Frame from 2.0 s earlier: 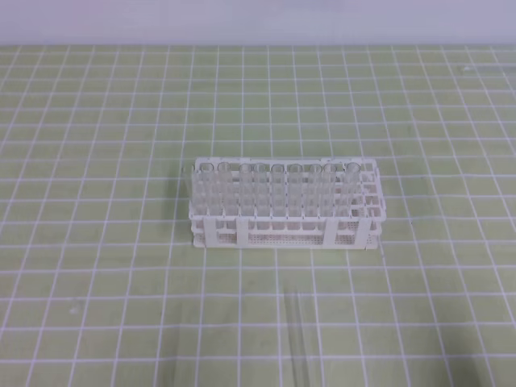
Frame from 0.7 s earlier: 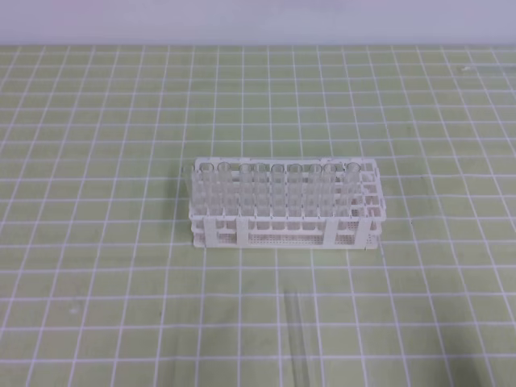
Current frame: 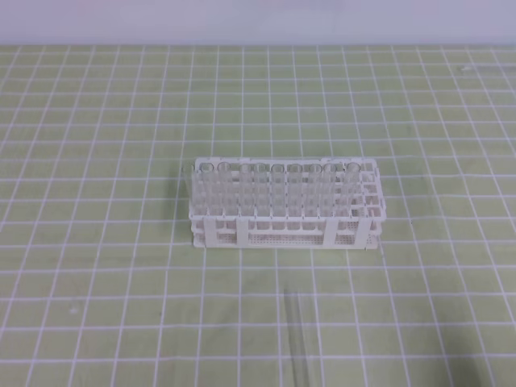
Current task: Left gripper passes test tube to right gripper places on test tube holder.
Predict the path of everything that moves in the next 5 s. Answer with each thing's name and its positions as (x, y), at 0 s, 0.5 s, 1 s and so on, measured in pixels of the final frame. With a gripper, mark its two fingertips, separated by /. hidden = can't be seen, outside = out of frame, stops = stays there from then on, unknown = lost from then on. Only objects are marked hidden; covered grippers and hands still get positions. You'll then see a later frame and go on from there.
left gripper: outside outside (133, 310)/(125, 325) (288, 374)/(266, 377) (318, 370)/(278, 367) (322, 346)/(276, 342) (318, 361)/(280, 357) (315, 368)/(287, 365) (306, 368)/(293, 368) (304, 360)/(292, 359) (292, 335)/(284, 336)

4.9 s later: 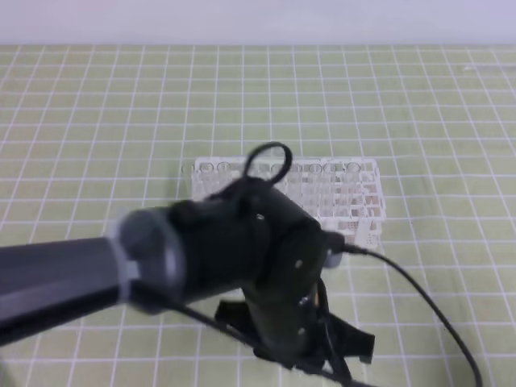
clear glass test tube: hidden (290, 256) (271, 339) (277, 343) (269, 311) (316, 339) (360, 358) (381, 371) (400, 368) (424, 347) (434, 339)
left gripper: (300, 343)/(288, 340) (260, 303)/(271, 321) (235, 361)/(247, 385) (244, 366)/(252, 385) (241, 340)/(256, 363) (286, 368)/(296, 385) (327, 384)/(336, 385) (348, 385)/(356, 385) (370, 384)/(377, 385) (398, 379)/(403, 385) (409, 373)/(412, 385)
right gripper: outside outside outside outside outside outside outside outside (453, 288)/(436, 337) (443, 284)/(426, 344) (442, 287)/(426, 336)

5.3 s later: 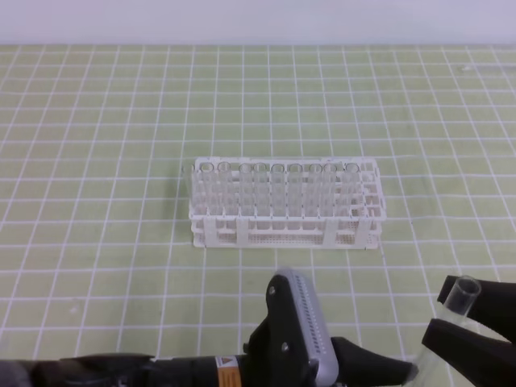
clear glass test tube: (439, 334) (441, 331) (441, 330) (441, 329) (442, 328) (446, 321) (448, 318) (451, 313) (456, 284) (435, 207) (444, 148)
left gripper: (416, 369)/(418, 385) (418, 368)/(421, 385) (418, 371)/(421, 385) (411, 357)/(425, 385) (403, 342)/(428, 385) (312, 299)/(328, 326) (167, 283)/(180, 302) (30, 292)/(45, 311) (14, 304)/(29, 323) stops
right gripper: (442, 289)/(427, 331) (443, 289)/(429, 324) (446, 287)/(434, 310) (446, 286)/(434, 308) (447, 285)/(434, 307) (454, 275)/(439, 296) (458, 269)/(443, 289) (462, 264)/(446, 283) (468, 236)/(450, 254) (442, 159)/(425, 176) (450, 99)/(431, 113)

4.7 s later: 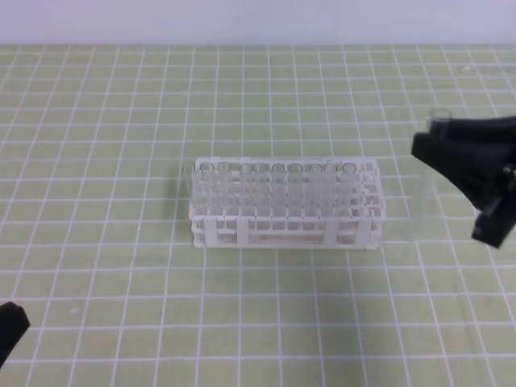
clear glass test tube: (427, 176) (455, 130) (422, 115) (383, 128) (367, 146) (351, 164) (349, 175) (355, 181) (355, 193) (356, 203) (356, 203)
right gripper: (432, 128)/(414, 145) (462, 80)/(443, 91) (435, 70)/(414, 77) (399, 86)/(378, 93) (380, 106)/(361, 112) (362, 125)/(344, 132) (359, 136)/(341, 143) (365, 143)/(347, 150) (374, 137)/(345, 149) (383, 127)/(343, 144) (394, 111)/(355, 128)

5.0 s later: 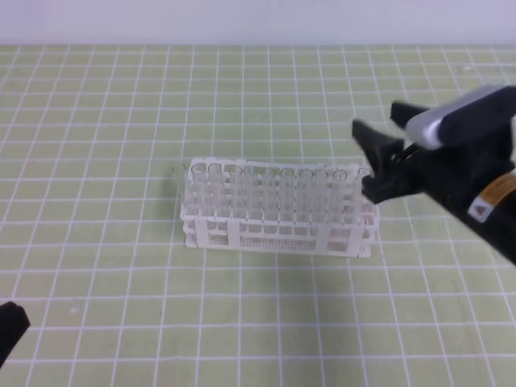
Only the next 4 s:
left gripper: (14, 304)/(29, 323) (14, 304)/(29, 323) (14, 304)/(29, 323) (6, 301)/(14, 316) outside outside outside outside outside
right gripper: (394, 111)/(355, 128) (514, 105)/(482, 118) outside outside outside outside outside outside outside

